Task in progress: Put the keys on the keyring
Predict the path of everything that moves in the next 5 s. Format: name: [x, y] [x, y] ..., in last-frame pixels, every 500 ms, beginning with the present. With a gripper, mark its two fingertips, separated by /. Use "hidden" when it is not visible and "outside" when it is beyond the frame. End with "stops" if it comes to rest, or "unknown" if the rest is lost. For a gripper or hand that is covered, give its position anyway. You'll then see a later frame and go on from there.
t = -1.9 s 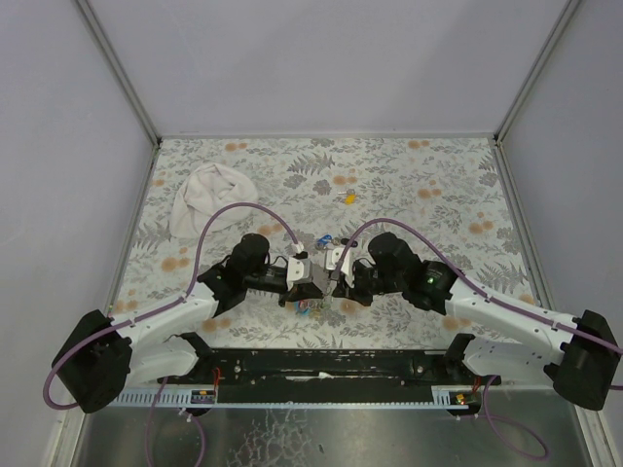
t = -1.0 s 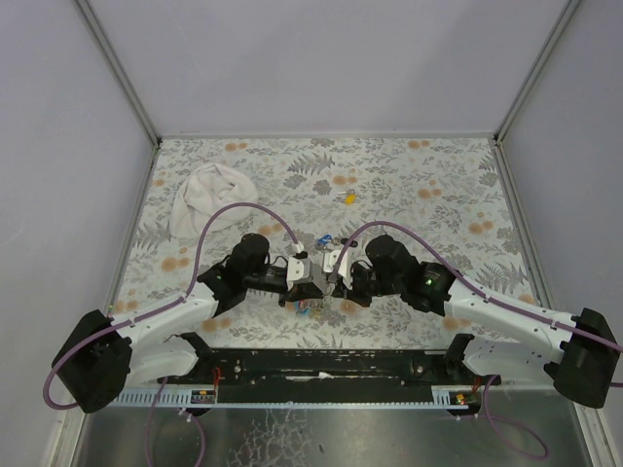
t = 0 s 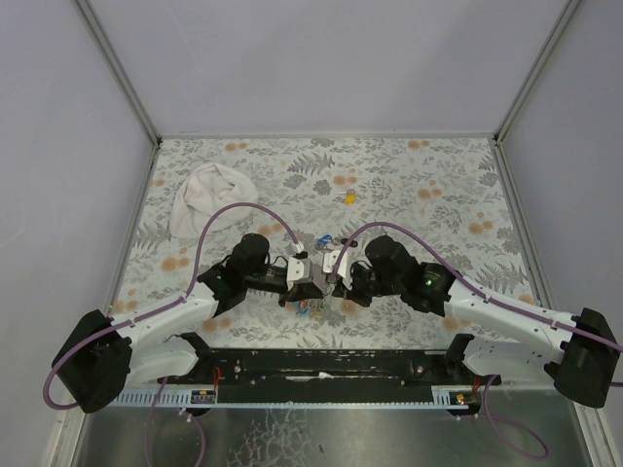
large keyring with blue handle: [314, 290] [314, 290] [314, 290] [314, 285] [321, 289] [328, 295] stops
robot's left gripper: [324, 296]/[324, 296] [324, 296]/[324, 296] [324, 296]/[324, 296] [324, 289]/[324, 290] [326, 279]/[326, 279] [327, 286]/[327, 286] [327, 285]/[327, 286] [328, 288]/[328, 288] stops

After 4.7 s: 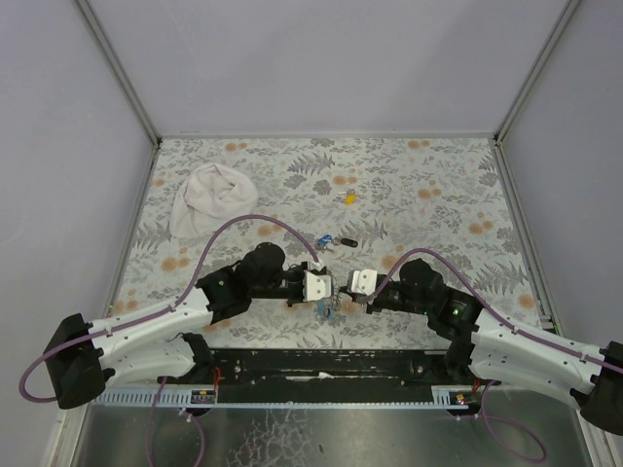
key with green tag: [341, 290] [340, 291] [340, 293] [340, 294] [338, 297] [337, 299] [335, 298] [330, 297] stops

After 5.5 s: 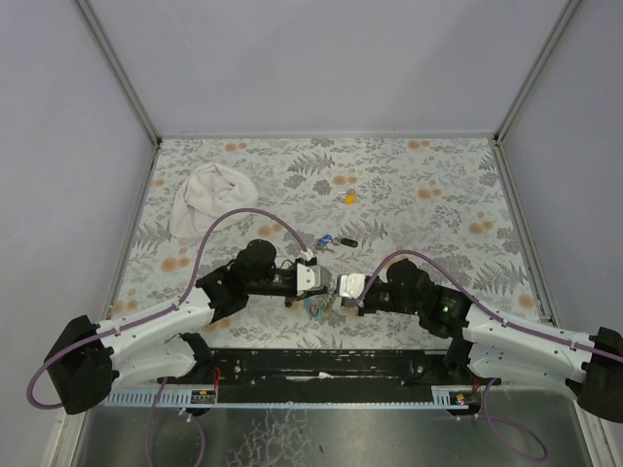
large keyring with blue handle: [321, 292] [322, 292] [322, 293] [322, 290] [325, 291] [326, 293] [326, 293] [327, 294] [328, 294] [328, 294] [334, 290]
key with green tag: [330, 294] [331, 295] [331, 295] [330, 293] [331, 292] [331, 291] [331, 289] [332, 284] [330, 280] [326, 277] [324, 272]
robot's left gripper: [329, 292]/[329, 292] [330, 292]/[330, 292] [331, 292]/[331, 293] [330, 288]/[330, 288] [329, 283]/[329, 283] [328, 284]/[328, 284] [328, 280]/[328, 280] [328, 280]/[328, 280] [325, 279]/[326, 279] [320, 270]/[322, 273] [319, 260]/[325, 270]
robot's right gripper: [335, 291]/[335, 291] [336, 291]/[336, 291] [337, 290]/[337, 290] [336, 288]/[336, 288] [338, 285]/[338, 285] [339, 285]/[341, 277] [336, 284]/[339, 273] [332, 281]/[335, 274] [331, 279]/[331, 279] [330, 277]/[330, 277] [332, 272]/[332, 272]

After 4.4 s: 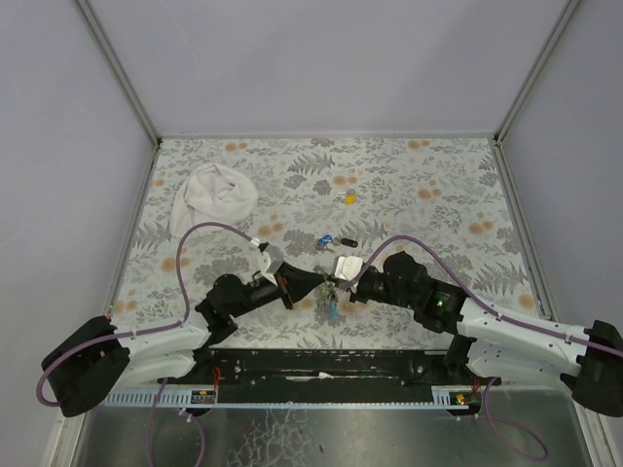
key with green tag: [327, 278] [324, 272] [321, 272] [330, 286] [331, 286] [330, 280] [328, 274] [326, 289] [326, 291] [333, 295] [334, 296]
robot's left gripper: [323, 275]/[324, 276] [316, 262]/[320, 270] [322, 266]/[328, 276] [326, 267]/[331, 274] [328, 271]/[332, 276] [330, 272]/[330, 272] [326, 273]/[326, 273] [319, 269]/[319, 269] [311, 258]/[316, 263] [323, 257]/[330, 267] [326, 269]/[330, 274]

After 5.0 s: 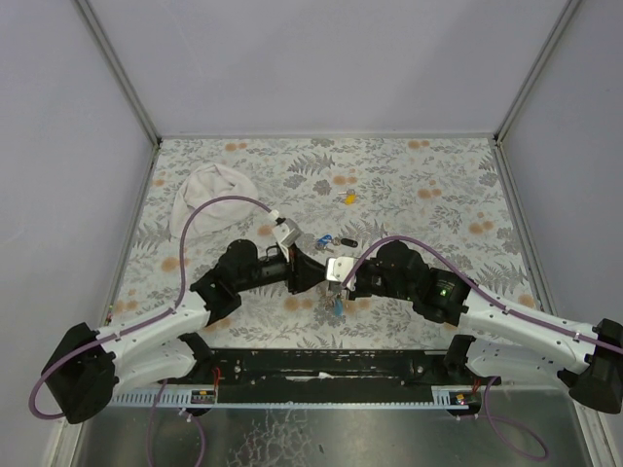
large keyring with blue handle: [334, 293] [331, 294] [324, 296] [315, 297] [315, 297] [322, 296] [328, 296] [332, 296] [332, 298] [327, 302] [323, 299]
key with green tag: [334, 296] [333, 296] [325, 297] [313, 293] [315, 293] [322, 294] [329, 295] [334, 297] [334, 300] [329, 303] [325, 297]
robot's left gripper: [327, 269]/[330, 273] [332, 272]/[332, 272] [324, 271]/[325, 272] [319, 269]/[319, 269] [317, 269]/[317, 269] [314, 255]/[320, 262] [325, 270]/[328, 276] [329, 273]/[331, 277] [331, 273]/[331, 273] stops

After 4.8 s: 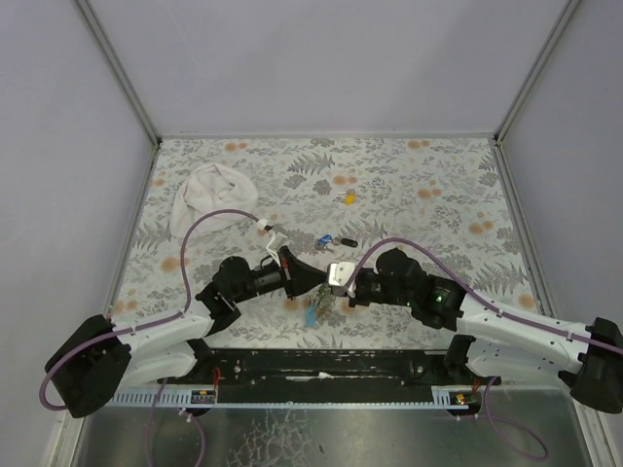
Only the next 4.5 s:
large keyring with blue handle: [320, 302] [327, 295] [329, 289] [325, 283] [328, 277] [329, 279] [333, 280] stops
key with green tag: [322, 296] [329, 299] [330, 298] [325, 296] [340, 303] [351, 308] [358, 309] stops
robot's left gripper: [329, 273]/[329, 273] [325, 269]/[325, 270] [317, 263]/[322, 271] [307, 261]/[315, 270] [285, 250]/[306, 260] [270, 248]/[297, 254] [260, 250]/[288, 252] [246, 243]/[274, 240] [208, 245]/[234, 244] [204, 247]/[232, 246]
robot's right gripper: [330, 285]/[330, 285] [333, 276]/[333, 276] [333, 274]/[333, 274] [334, 275]/[334, 275] [351, 295]/[351, 295] [352, 304]/[352, 304] [351, 293]/[380, 278] [380, 260]/[417, 254] [399, 258]/[436, 252] [397, 260]/[434, 253]

